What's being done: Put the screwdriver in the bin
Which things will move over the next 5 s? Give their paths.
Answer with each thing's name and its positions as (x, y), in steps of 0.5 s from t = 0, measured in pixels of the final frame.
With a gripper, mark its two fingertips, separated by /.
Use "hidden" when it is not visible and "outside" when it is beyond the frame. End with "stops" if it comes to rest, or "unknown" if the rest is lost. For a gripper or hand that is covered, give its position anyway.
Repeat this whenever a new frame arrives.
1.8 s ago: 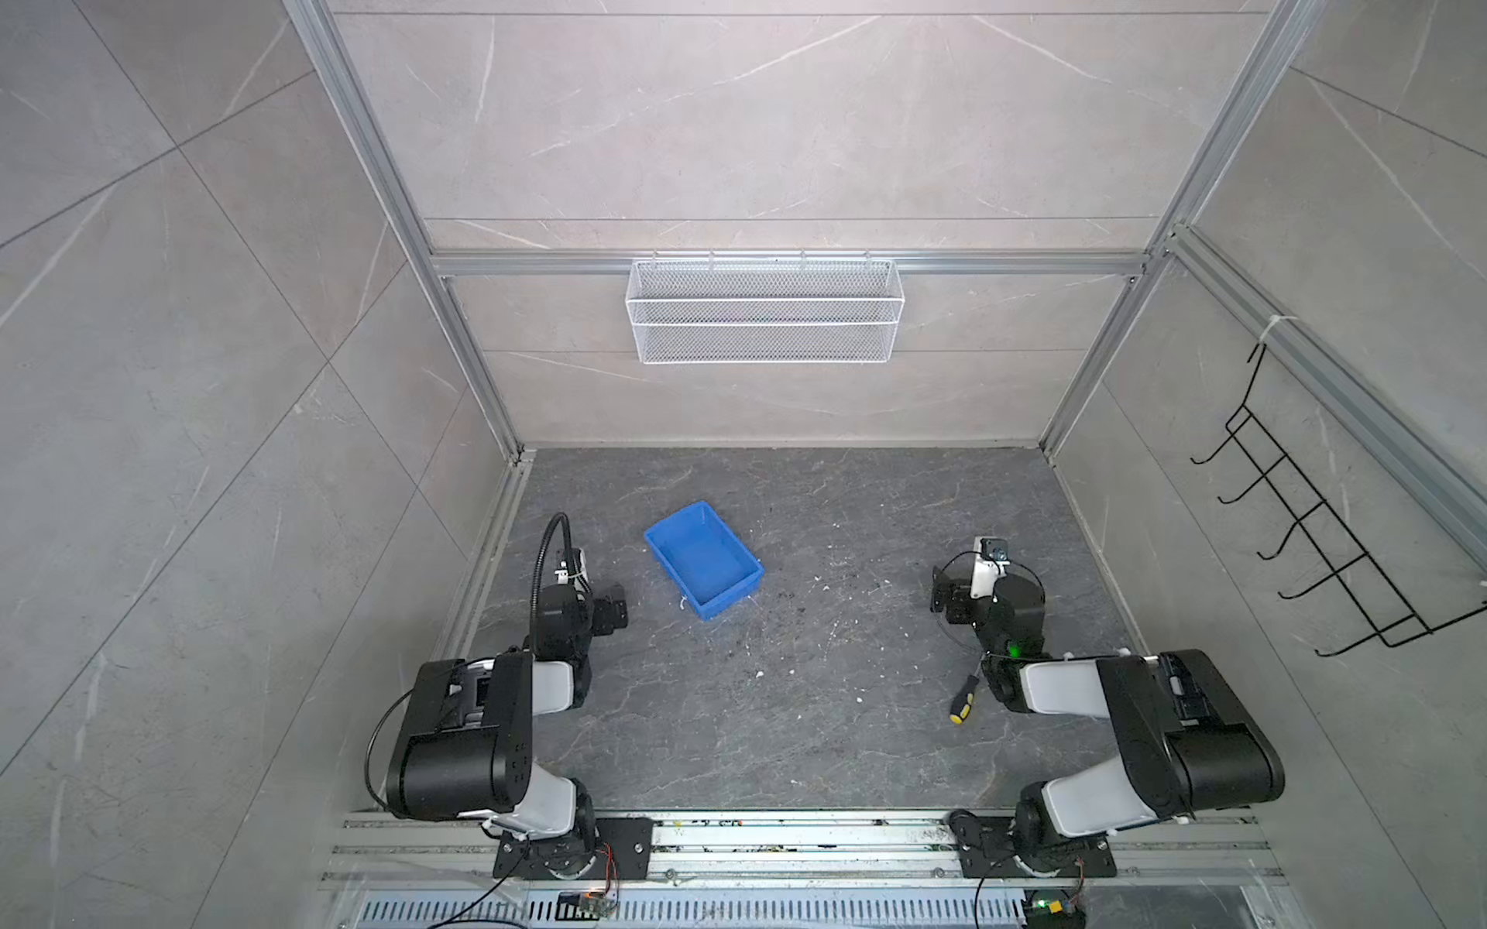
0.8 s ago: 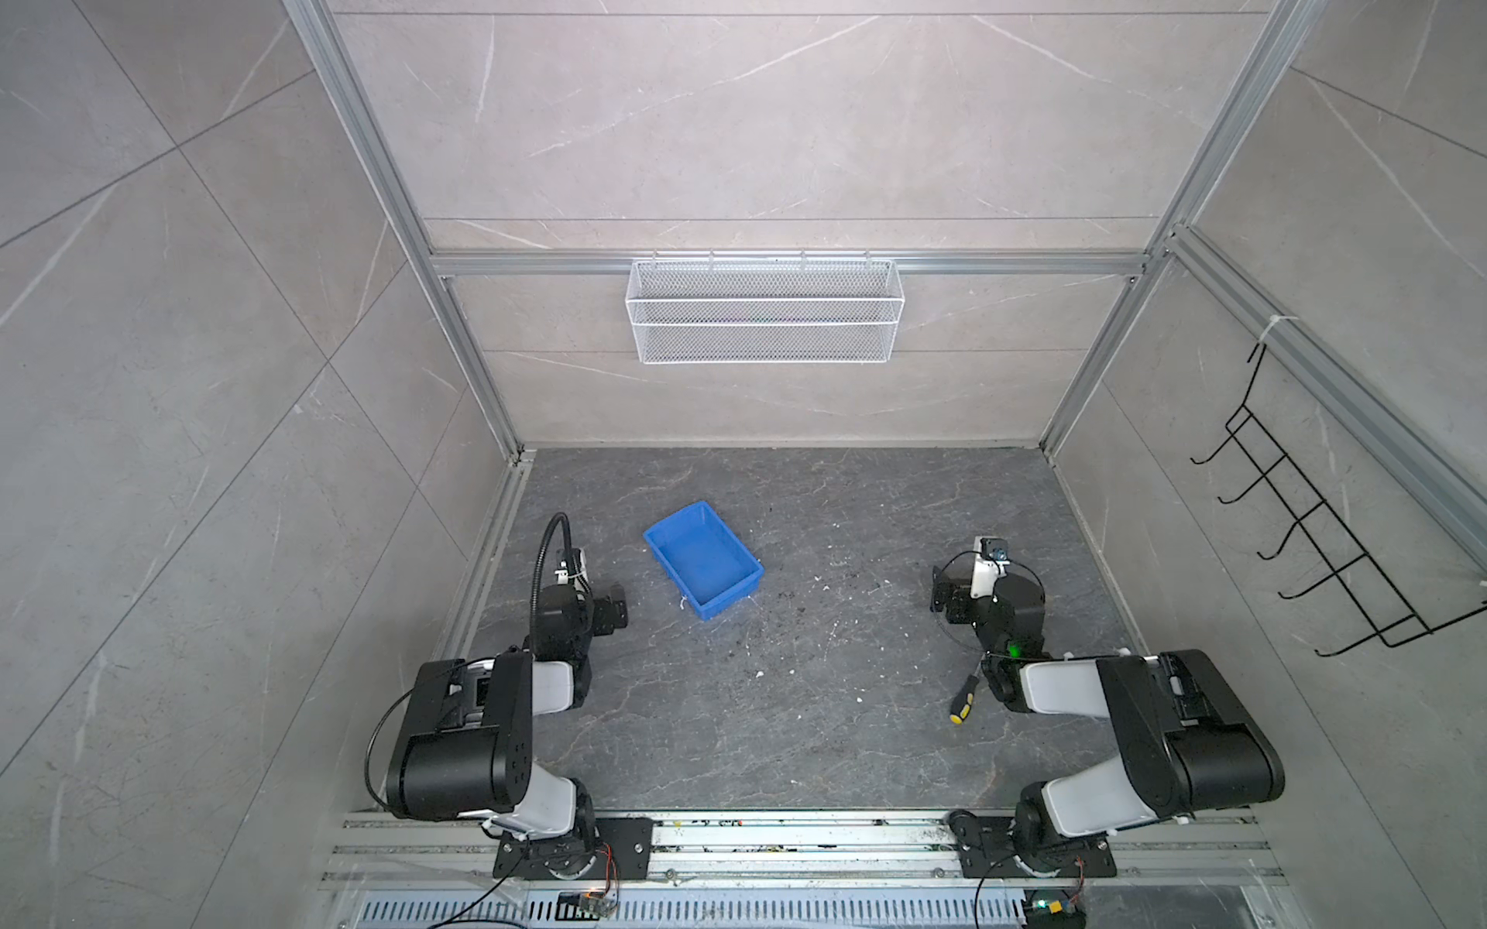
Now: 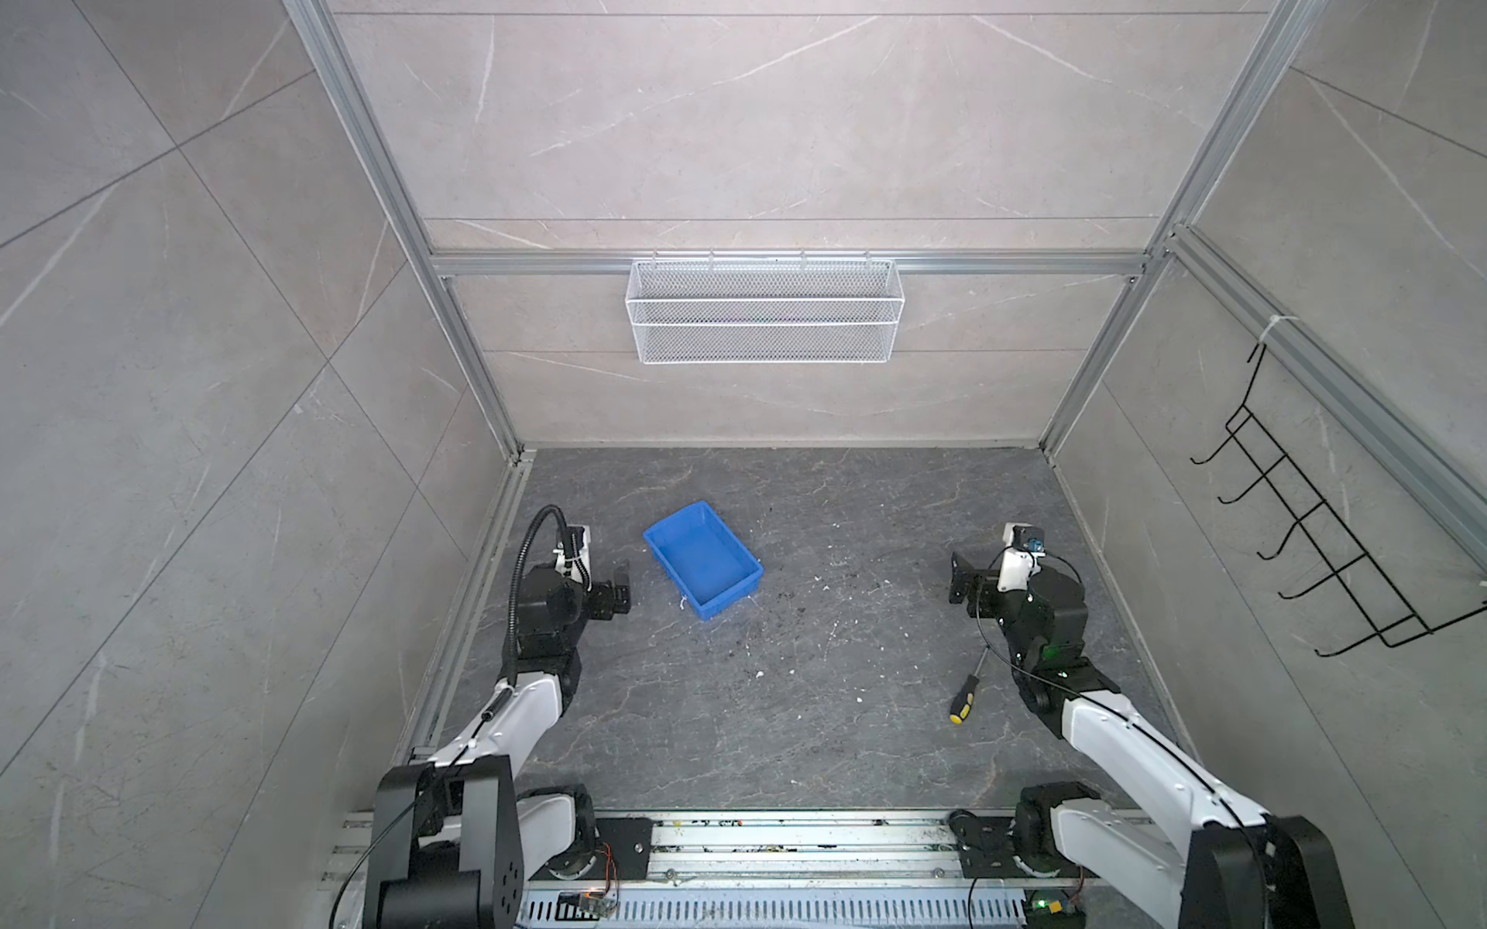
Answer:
black and yellow screwdriver: (967, 692) (967, 692) (967, 692) (967, 692) (967, 692) (969, 692) (967, 683) (962, 644) (943, 585) (911, 532) (882, 522)
left gripper: (555, 574)/(625, 574) (642, 590)/(699, 614) (729, 612)/(770, 651) (769, 637)/(800, 675) (791, 654)/(817, 692) (792, 655)/(818, 692) (792, 651)/(820, 690) (807, 629)/(835, 667) (822, 592)/(846, 620) (851, 545)/(866, 563) (859, 532)/(873, 548)
right gripper: (953, 557)/(1022, 557) (954, 582)/(1016, 571) (955, 614)/(1012, 599) (955, 651)/(1007, 653) (955, 680)/(995, 693) (961, 687)/(980, 692) (960, 678)/(976, 683) (955, 638)/(969, 641) (937, 578)/(950, 573) (904, 523)/(916, 516) (872, 513)/(883, 506)

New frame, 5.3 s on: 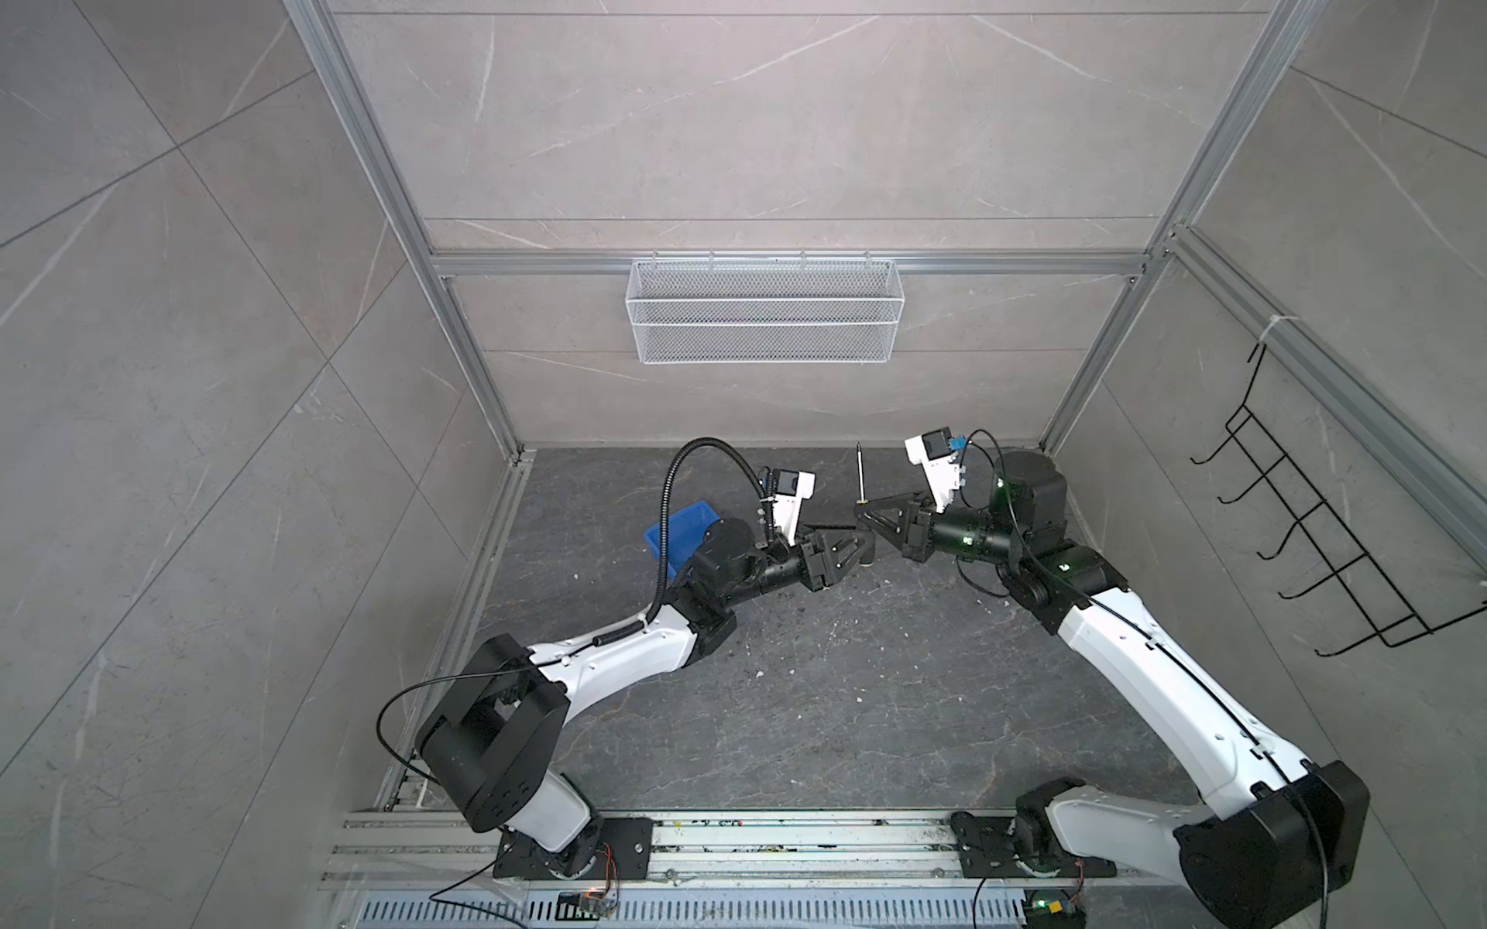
black and yellow screwdriver: (864, 520) (856, 520) (831, 519) (761, 518) (712, 543) (696, 562) (693, 572) stops
left gripper: (862, 527)/(876, 543) (860, 535)/(870, 544) (833, 534)/(843, 543) (763, 531)/(775, 534) (710, 559)/(724, 553) (695, 580)/(709, 571) (693, 589)/(707, 580) (681, 599)/(723, 569) (663, 579)/(730, 541) (639, 567)/(701, 554) (592, 599)/(662, 604)
right gripper: (853, 511)/(864, 504) (846, 513)/(861, 502) (840, 523)/(866, 500) (829, 551)/(857, 515) (802, 580)/(832, 535) (787, 593)/(817, 543) (785, 595)/(818, 543) (785, 595)/(818, 543) (804, 580)/(844, 535) (845, 577)/(902, 548) (918, 582)/(985, 576)

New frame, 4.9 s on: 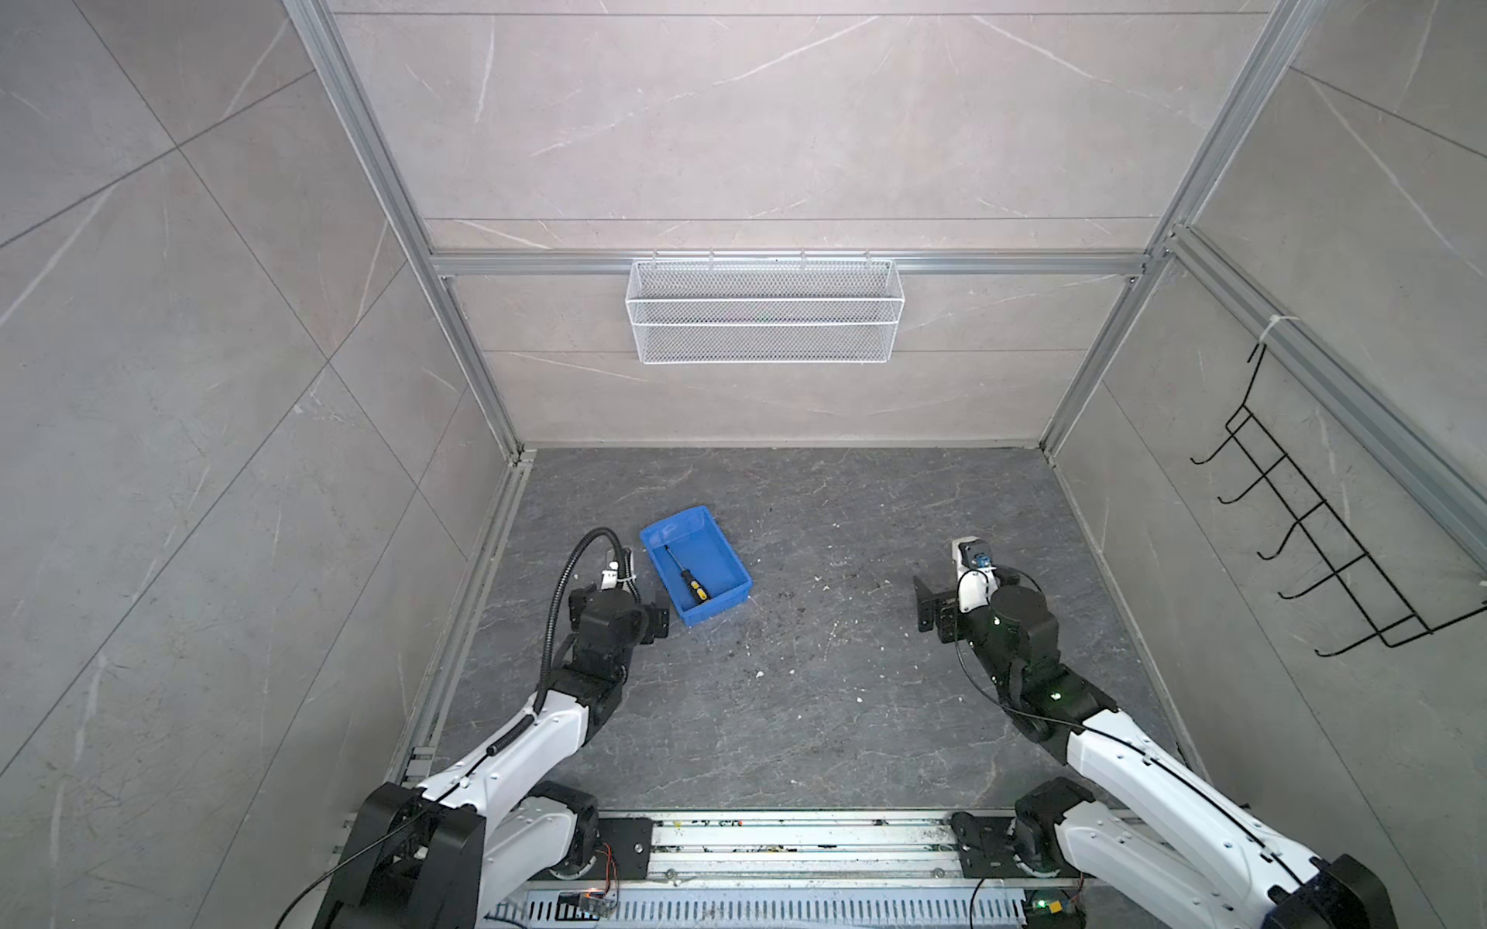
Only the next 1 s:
left gripper: (597, 599)/(667, 604) (560, 599)/(630, 602) (554, 593)/(622, 594)

